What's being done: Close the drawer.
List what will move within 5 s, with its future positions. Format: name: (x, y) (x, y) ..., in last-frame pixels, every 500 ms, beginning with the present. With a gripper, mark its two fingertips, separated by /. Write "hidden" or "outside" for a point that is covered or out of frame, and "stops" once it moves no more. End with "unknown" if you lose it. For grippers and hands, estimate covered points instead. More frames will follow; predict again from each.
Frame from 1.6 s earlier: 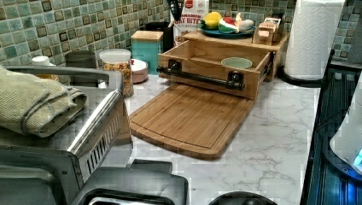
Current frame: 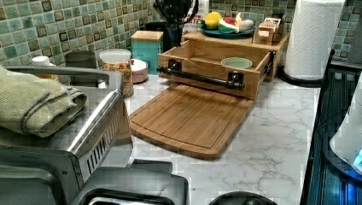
wooden drawer with black handle: (215, 68) (215, 68) (215, 68) (215, 68) (215, 68) (215, 68) (216, 67) (220, 64) (225, 59) (230, 55) (231, 54)
black robot gripper: (175, 46)/(179, 45) (169, 54)/(173, 53) (161, 61)/(164, 61) (169, 79)/(173, 78) (186, 96)/(190, 96) (195, 100)/(199, 100) (193, 93)/(197, 92) (198, 86)/(202, 86) (204, 78)/(208, 77) (211, 71)/(214, 70) (212, 69)/(215, 69)

